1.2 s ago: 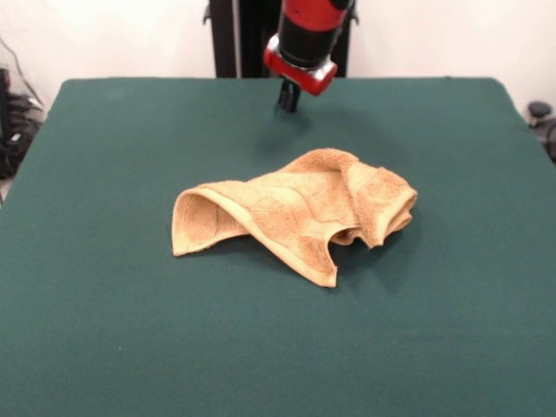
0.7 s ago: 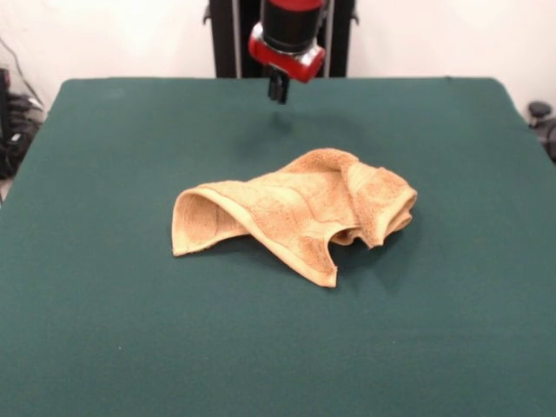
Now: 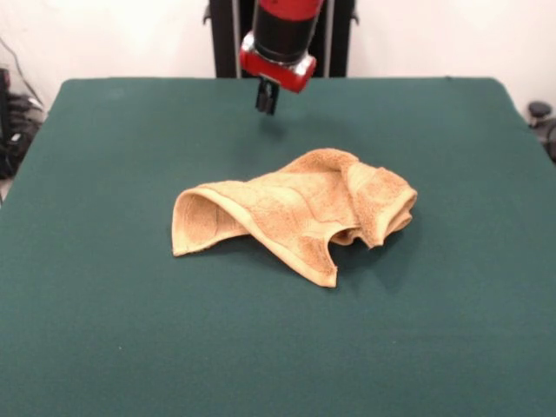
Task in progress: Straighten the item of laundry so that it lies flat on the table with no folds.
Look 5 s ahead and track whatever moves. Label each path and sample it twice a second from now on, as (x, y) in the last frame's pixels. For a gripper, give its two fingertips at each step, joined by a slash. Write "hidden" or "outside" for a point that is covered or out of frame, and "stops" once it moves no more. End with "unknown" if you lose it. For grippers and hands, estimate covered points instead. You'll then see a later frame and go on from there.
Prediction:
gripper: (266, 111)/(266, 111) (263, 127)/(263, 127) (261, 128)/(261, 128) (261, 129)/(261, 129) (262, 128)/(262, 128) (263, 128)/(263, 128) (264, 128)/(264, 128) (272, 127)/(272, 127) (286, 116)/(286, 116) (295, 108)/(295, 108) (298, 100)/(298, 100)

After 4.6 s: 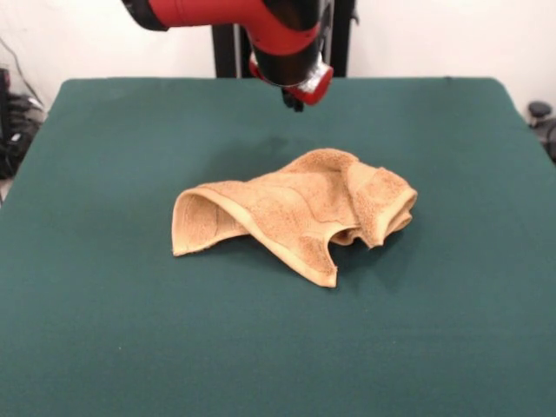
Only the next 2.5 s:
gripper: (295, 108)/(295, 108) (297, 94)/(297, 94) (272, 90)/(272, 90) (219, 109)/(219, 109) (227, 123)/(227, 123) (227, 123)/(227, 123)

